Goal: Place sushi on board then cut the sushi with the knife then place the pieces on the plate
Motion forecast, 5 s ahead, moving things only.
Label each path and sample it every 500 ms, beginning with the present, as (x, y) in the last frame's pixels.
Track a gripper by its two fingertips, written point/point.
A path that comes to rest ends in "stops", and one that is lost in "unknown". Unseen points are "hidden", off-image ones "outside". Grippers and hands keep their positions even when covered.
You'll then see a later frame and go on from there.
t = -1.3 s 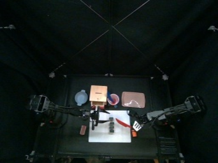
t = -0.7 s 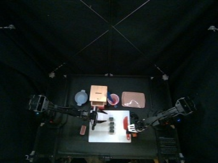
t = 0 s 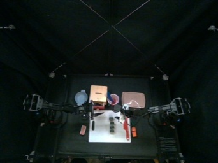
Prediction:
dark green sushi piece: (111, 119) (111, 119) (118, 118) (124, 111) (126, 100) (126, 98) stops
dark green sushi piece: (112, 124) (112, 124) (112, 124) (112, 124) (112, 124) (112, 124) (112, 124) (120, 121) (131, 99) stops
left gripper: (104, 106)/(104, 113) (99, 104)/(100, 111) stops
right gripper: (114, 117)/(119, 121) (111, 117)/(112, 122) (117, 116)/(118, 120) (122, 110)/(125, 111) (124, 101)/(128, 99) (114, 123)/(117, 127) (111, 122)/(112, 126) (119, 119)/(120, 123) (130, 99)/(133, 98) (129, 100)/(134, 97) (113, 122)/(117, 127)

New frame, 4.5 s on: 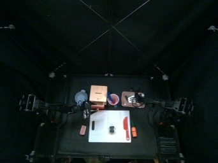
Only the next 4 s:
dark green sushi piece: (112, 128) (112, 128) (112, 128) (112, 128) (112, 127) (125, 112) (136, 100) stops
right gripper: (129, 100)/(134, 97) (113, 122)/(117, 127) (113, 124)/(115, 128) (112, 125)/(113, 129) (112, 125)/(112, 129) (124, 111)/(126, 112) (134, 101)/(138, 99) (120, 118)/(123, 120) (111, 129)/(113, 133)

